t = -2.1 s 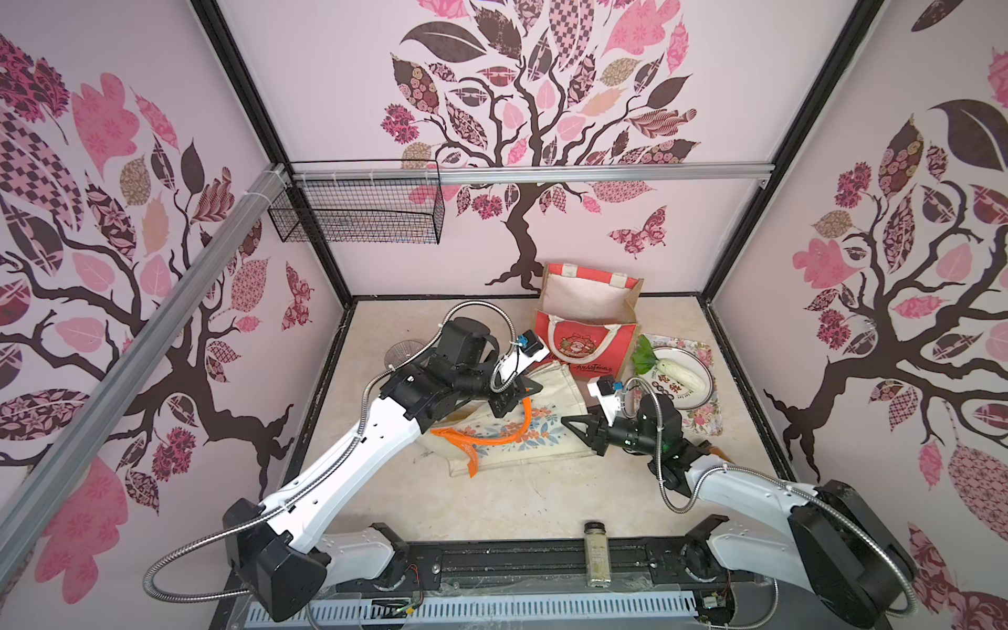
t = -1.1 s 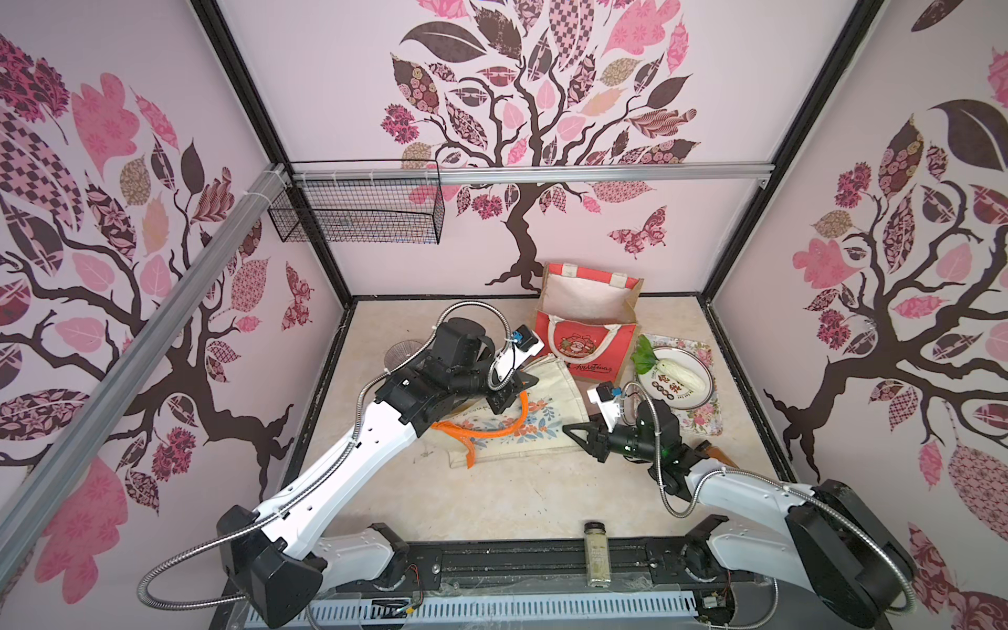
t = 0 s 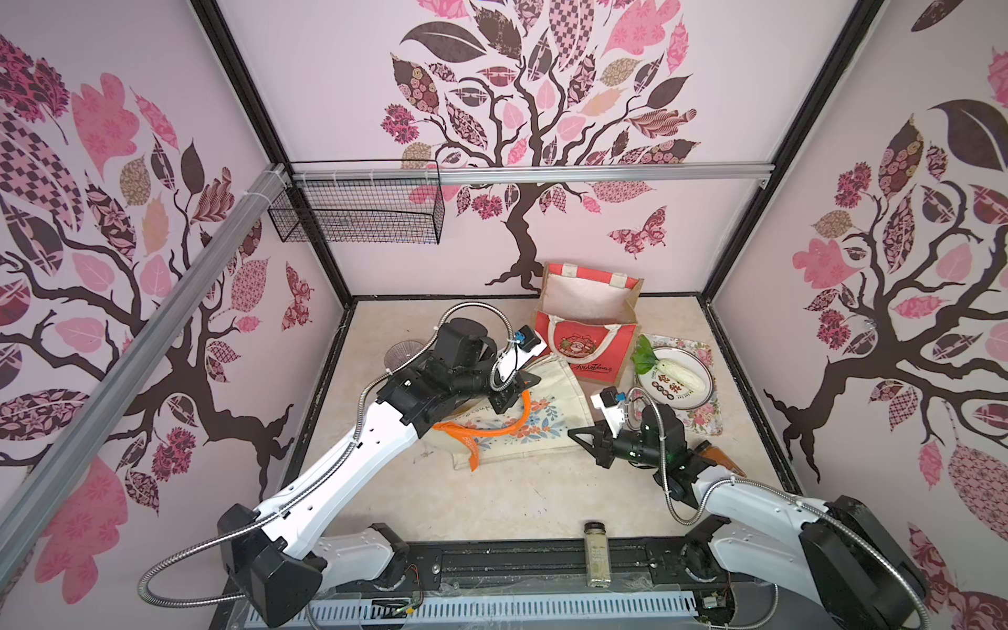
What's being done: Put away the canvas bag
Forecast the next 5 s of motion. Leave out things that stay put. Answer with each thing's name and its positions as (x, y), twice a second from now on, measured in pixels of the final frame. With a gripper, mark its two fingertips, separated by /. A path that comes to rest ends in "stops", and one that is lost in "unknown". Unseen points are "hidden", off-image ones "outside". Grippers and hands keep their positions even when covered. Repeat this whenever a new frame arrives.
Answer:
cream floral canvas bag with orange handles: (510, 414) (509, 414) (507, 420) (506, 424) (517, 421) (531, 409) (528, 414) (524, 421) stops
robot's left gripper: (537, 375)/(539, 379) (528, 361)/(535, 369) (531, 362)/(538, 369) (509, 337)/(537, 350) (444, 340)/(481, 338) (432, 424)/(466, 414) (454, 436)/(472, 428) (444, 453)/(458, 445) (447, 461)/(451, 458) (431, 477)/(448, 464) (462, 425)/(467, 423)
robot's right gripper: (570, 436)/(571, 434) (562, 450)/(563, 448) (563, 462)/(563, 461) (564, 464)/(565, 463) (572, 465)/(573, 465) (573, 457)/(600, 454) (567, 466)/(594, 457) (570, 469)/(598, 460) (583, 468)/(595, 465) (585, 468)/(604, 465) (569, 437)/(579, 434)

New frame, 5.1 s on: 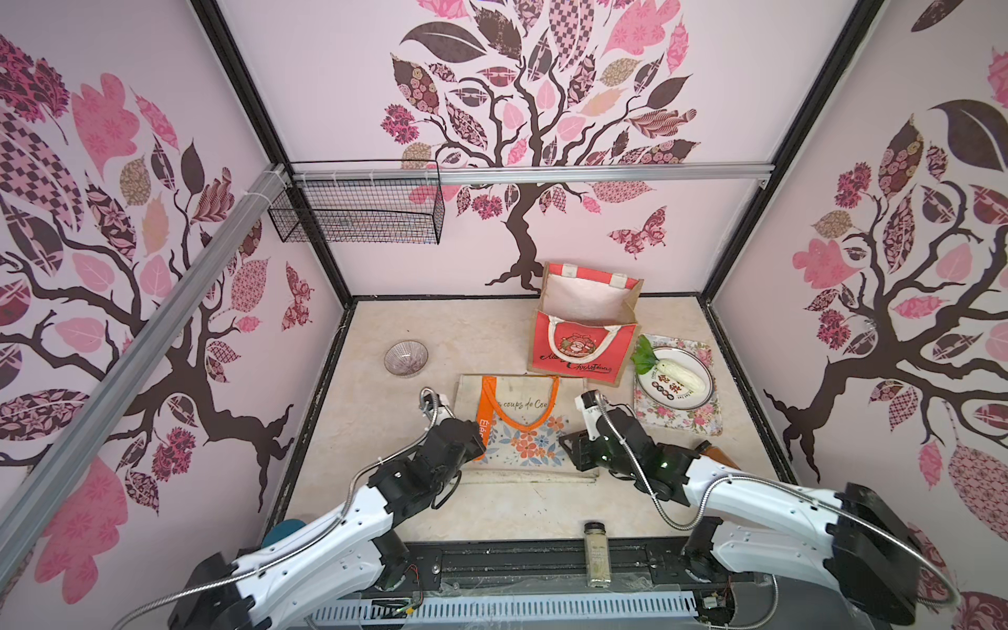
cream floral canvas bag with orange handles: (523, 428) (523, 428) (520, 428) (521, 428) (517, 432) (507, 440) (504, 450) stops
robot's left gripper: (476, 428)/(479, 426) (487, 462)/(488, 461) (465, 467)/(466, 466) (448, 467)/(456, 460) (434, 459)/(448, 449) (429, 473)/(436, 468) (408, 465)/(433, 448) (447, 434)/(473, 421) (453, 437)/(478, 424) (462, 431)/(484, 420) (469, 420)/(481, 413)
robot's right gripper: (559, 443)/(568, 440) (532, 473)/(537, 470) (552, 476)/(557, 475) (561, 468)/(581, 463) (571, 460)/(598, 453) (565, 476)/(576, 472) (561, 473)/(589, 461) (525, 442)/(554, 430) (513, 441)/(537, 433) (503, 436)/(525, 427) (543, 438)/(572, 428)

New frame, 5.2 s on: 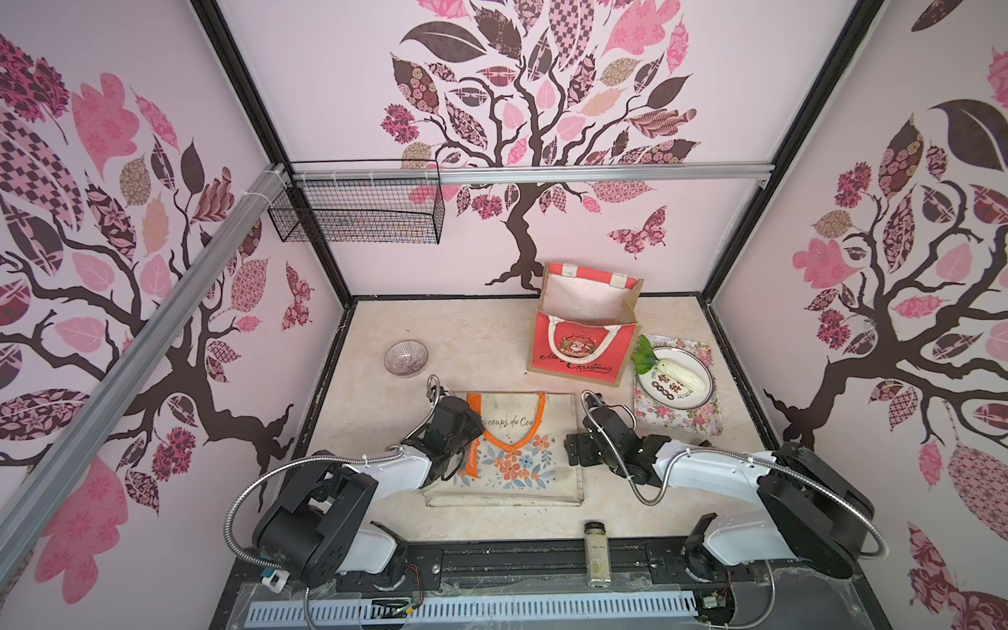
cream floral canvas bag with orange handles: (506, 449) (508, 448) (506, 444) (491, 421) (488, 415) (491, 416) (492, 416) (490, 417) (495, 441) (499, 457) (499, 457)
robot's left gripper: (474, 420)/(479, 416) (473, 404)/(474, 403) (468, 382)/(468, 381) (456, 345)/(456, 344) (458, 353)/(464, 335) (427, 377)/(439, 357) (441, 409)/(448, 397) (436, 444)/(443, 433) (422, 457)/(429, 447) (440, 439)/(445, 431) (441, 446)/(444, 441)
robot's right gripper: (566, 447)/(597, 439) (564, 446)/(589, 440) (555, 444)/(579, 436) (548, 442)/(572, 432) (550, 443)/(568, 435) (537, 439)/(561, 419) (488, 434)/(498, 415) (494, 450)/(499, 440) (505, 503)/(509, 489) (490, 463)/(499, 438) (497, 454)/(498, 452)

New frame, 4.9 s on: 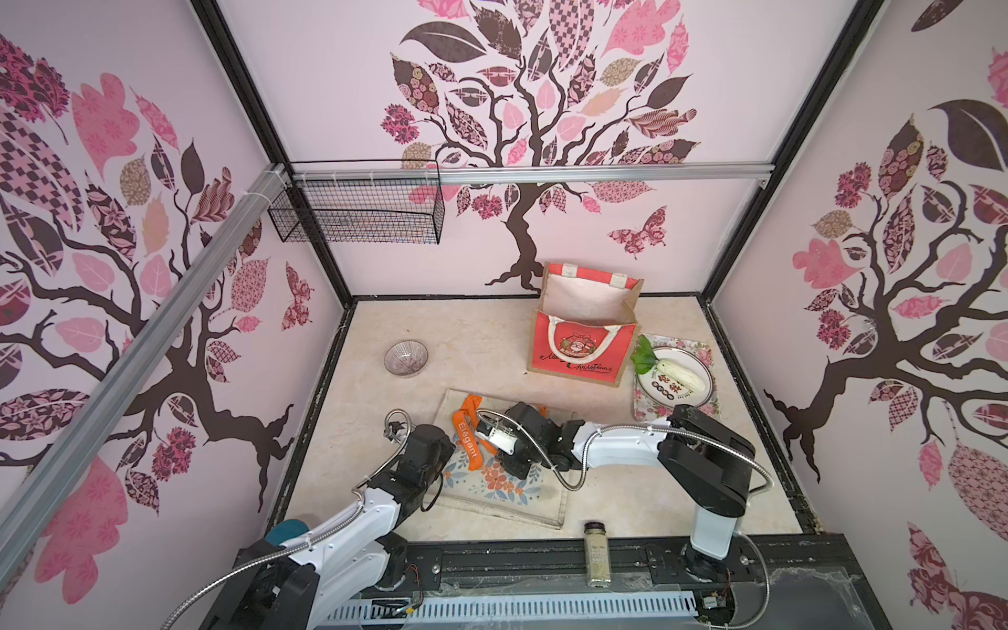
robot's left gripper: (443, 443)/(447, 437) (436, 452)/(437, 450) (432, 456)/(433, 455) (434, 448)/(449, 432) (452, 438)/(471, 428) (436, 437)/(447, 429) (459, 427)/(479, 413) (483, 417)/(484, 416) (468, 392)/(468, 390) (445, 377)/(452, 362) (454, 416)/(478, 398)
robot's right gripper: (498, 458)/(499, 453) (493, 393)/(494, 391) (503, 372)/(517, 355) (520, 398)/(544, 374) (560, 446)/(592, 430) (547, 465)/(575, 451) (544, 462)/(572, 447) (544, 456)/(572, 442) stops

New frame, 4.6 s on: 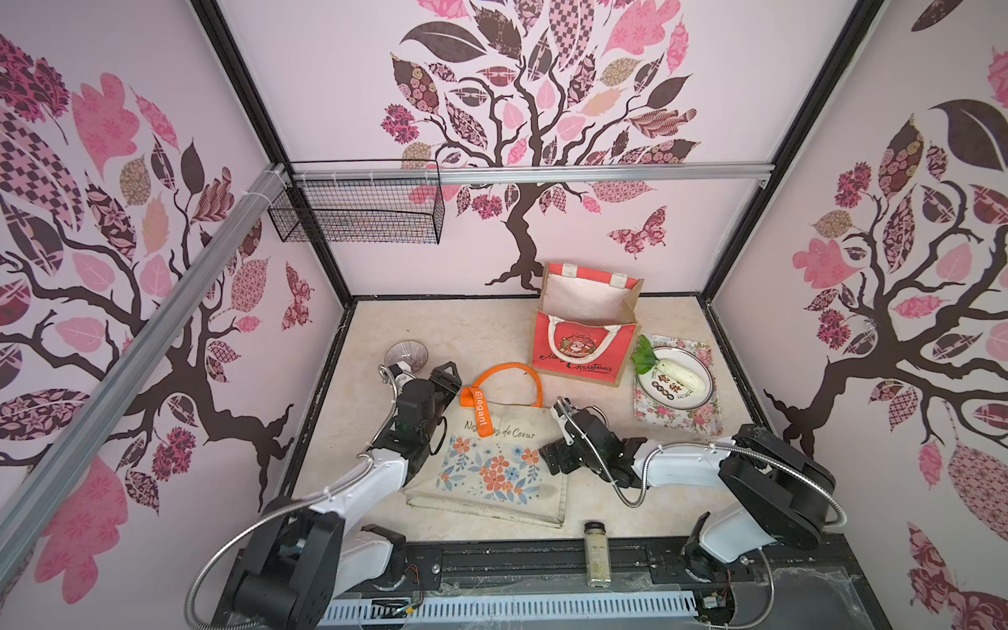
cream floral canvas bag with orange handles: (493, 454) (492, 453) (491, 452) (491, 452) (488, 452) (478, 449) (469, 447) (451, 446) (437, 445) stops
robot's left gripper: (441, 382)/(453, 364) (460, 421)/(483, 405) (477, 424)/(490, 417) (475, 388)/(476, 387) (467, 356)/(477, 347) (453, 342)/(470, 329) (438, 428)/(457, 414) (417, 431)/(433, 414) (405, 436)/(419, 418) (401, 430)/(420, 406) (428, 394)/(457, 373)
robot's right gripper: (543, 454)/(570, 438) (540, 454)/(568, 436) (540, 454)/(568, 436) (540, 452)/(567, 435) (540, 452)/(567, 435) (532, 446)/(558, 428) (515, 443)/(539, 426) (495, 450)/(520, 434) (478, 444)/(503, 428) (484, 448)/(514, 428) (543, 372)/(579, 358)

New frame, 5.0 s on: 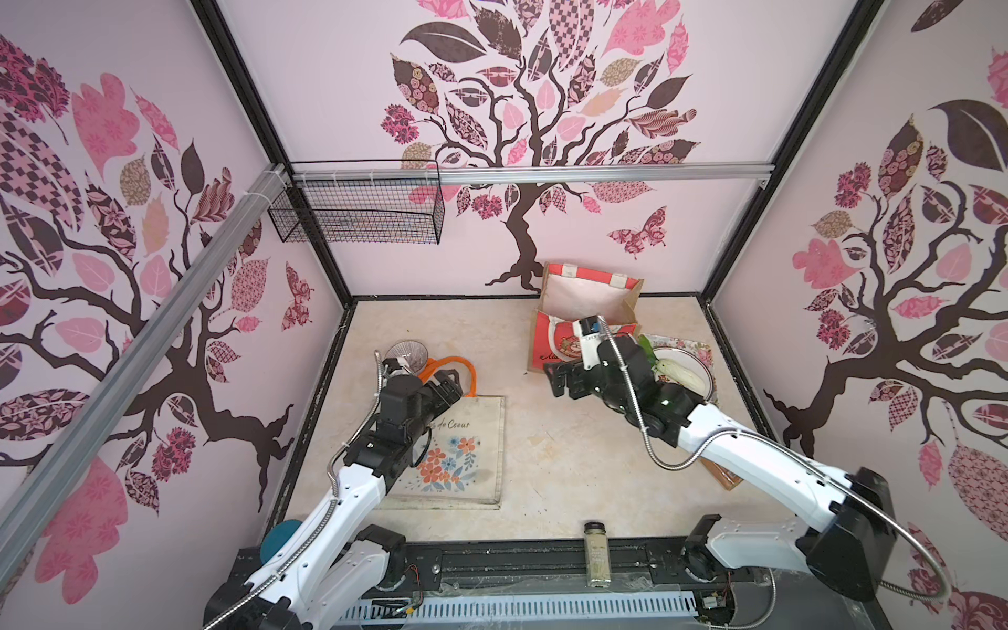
red tote bag with white handles: (586, 321) (586, 321) (582, 327) (578, 332) (581, 360) (584, 388) (586, 403) stops
robot's left gripper: (428, 394)/(457, 373) (497, 367)/(524, 361) (494, 371)/(520, 368) (483, 373)/(510, 372) (481, 388)/(507, 395) (491, 410)/(516, 430) (490, 394)/(516, 411) (516, 353)/(531, 358) (520, 372)/(543, 399) (538, 389)/(553, 425) (553, 407)/(556, 415)
robot's right gripper: (543, 372)/(579, 358) (562, 335)/(596, 317) (544, 340)/(556, 325) (552, 339)/(554, 335) (555, 402)/(557, 399) (557, 432)/(561, 425) (557, 439)/(574, 410) (560, 439)/(584, 404) (559, 437)/(583, 401) (560, 436)/(584, 399) (569, 428)/(596, 394)

